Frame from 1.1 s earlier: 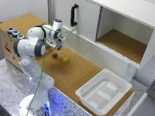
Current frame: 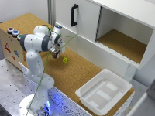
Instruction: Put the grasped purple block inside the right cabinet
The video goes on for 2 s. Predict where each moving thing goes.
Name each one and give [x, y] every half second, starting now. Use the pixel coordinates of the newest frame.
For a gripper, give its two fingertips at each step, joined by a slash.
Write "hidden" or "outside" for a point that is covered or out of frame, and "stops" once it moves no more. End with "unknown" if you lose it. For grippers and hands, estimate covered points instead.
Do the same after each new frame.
purple block: [55, 56] [55, 56] [56, 53] [60, 51] [64, 49]
gripper: [59, 54]/[54, 50] [57, 54]/[55, 52] [58, 52]/[56, 51] [62, 46]/[60, 44] [70, 44]/[67, 42]

